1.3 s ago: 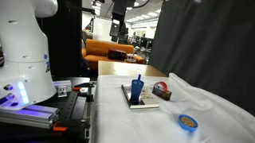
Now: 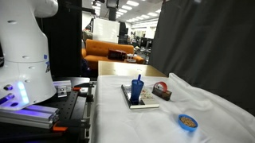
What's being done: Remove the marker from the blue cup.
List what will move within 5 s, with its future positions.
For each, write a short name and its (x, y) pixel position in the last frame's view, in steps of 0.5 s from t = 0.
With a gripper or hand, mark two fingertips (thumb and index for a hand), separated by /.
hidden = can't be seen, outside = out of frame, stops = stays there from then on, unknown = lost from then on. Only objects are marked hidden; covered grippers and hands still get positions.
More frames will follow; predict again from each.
human hand: outside outside outside outside outside outside (49, 42)/(52, 46) outside outside (55, 48)/(59, 52) outside
gripper: (114, 8)/(113, 20) (114, 14)/(112, 23) (133, 30)/(125, 31) (138, 32)/(129, 31) (138, 31)/(129, 31) (135, 37)/(127, 33) (134, 43)/(125, 37) (134, 42)/(125, 37) (132, 45)/(123, 39) (128, 55)/(118, 49) (131, 59)/(121, 52)

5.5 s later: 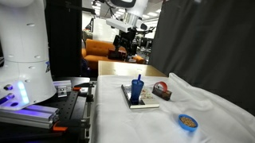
human hand: outside (55, 43)/(61, 47) (56, 44)/(63, 47) (59, 43)/(65, 46) (61, 41)/(67, 45) (62, 43)/(67, 46) (64, 43)/(69, 46) (64, 43)/(69, 47) (63, 44)/(68, 48) (63, 45)/(68, 49) outside
gripper: (127, 61)/(116, 55) (127, 67)/(116, 61) (136, 70)/(125, 65) (137, 73)/(126, 68) (143, 73)/(131, 68) (143, 72)/(132, 68) (143, 73)/(131, 69) (146, 73)/(135, 69) (144, 76)/(133, 71) stops

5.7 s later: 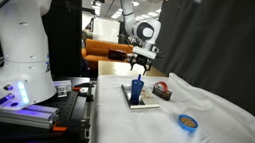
gripper: (143, 75)/(132, 71) (143, 75)/(132, 71) (143, 76)/(132, 72) (144, 77)/(133, 73) (145, 79)/(134, 75) (145, 80)/(134, 76) (145, 80)/(134, 76) (143, 81)/(135, 77) (140, 80)/(138, 79) stops

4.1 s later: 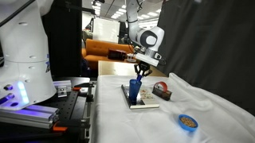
blue-capped marker: (136, 86) (136, 86) (138, 86) (141, 86) (143, 86) (146, 88) (149, 89) (149, 89) (151, 89) (155, 86) (161, 80)
blue plastic cup: (134, 89) (134, 89) (136, 89) (137, 89) (139, 90) (143, 91) (147, 93) (148, 93) (148, 93) (151, 92) (156, 91)
human hand: outside outside outside outside (49, 35)/(54, 38) (50, 35)/(55, 38) (51, 35)/(56, 38) (50, 34)/(56, 37) (49, 31)/(54, 34) (45, 24)/(50, 26) (44, 22)/(49, 24)
gripper: (140, 80)/(138, 79) (140, 80)/(138, 79) (142, 80)/(140, 80) (145, 80)/(143, 79) (147, 81)/(145, 80) (153, 84)/(150, 83) (153, 84)/(151, 83) (153, 84)/(151, 83) (154, 84)/(151, 83) (159, 80)/(156, 79) (163, 73)/(161, 73)

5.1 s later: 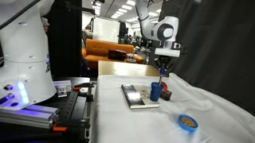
blue-capped marker: (161, 80) (161, 80) (164, 77) (166, 72) (168, 68) (167, 65) (157, 64) (148, 63) (139, 66) (130, 71) (125, 78)
human hand: (44, 23)/(49, 25) (45, 23)/(50, 25) outside outside outside outside outside outside outside outside (50, 44)/(54, 48)
gripper: (164, 73)/(161, 73) (163, 74)/(161, 73) (166, 70)/(164, 69) (173, 61)/(170, 61) (172, 60)/(170, 60) (169, 56)/(166, 56) (161, 54)/(159, 54) (152, 57)/(150, 57) (140, 59)/(138, 58) (132, 63)/(130, 62) (129, 75)/(127, 74)

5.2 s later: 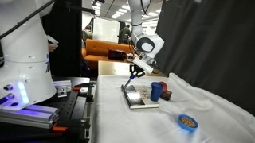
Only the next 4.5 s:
blue-capped marker: (128, 83) (131, 84) (131, 84) (131, 84) (122, 87) (110, 85) stops
human hand: (52, 43)/(57, 46) (52, 44)/(57, 47) (55, 41)/(62, 44) (58, 41)/(65, 44) (60, 40)/(66, 43) (51, 35)/(57, 39) outside outside outside outside
gripper: (133, 79)/(131, 78) (136, 80)/(134, 79) (136, 80)/(134, 79) (136, 80)/(134, 79) (139, 81)/(133, 78) stops

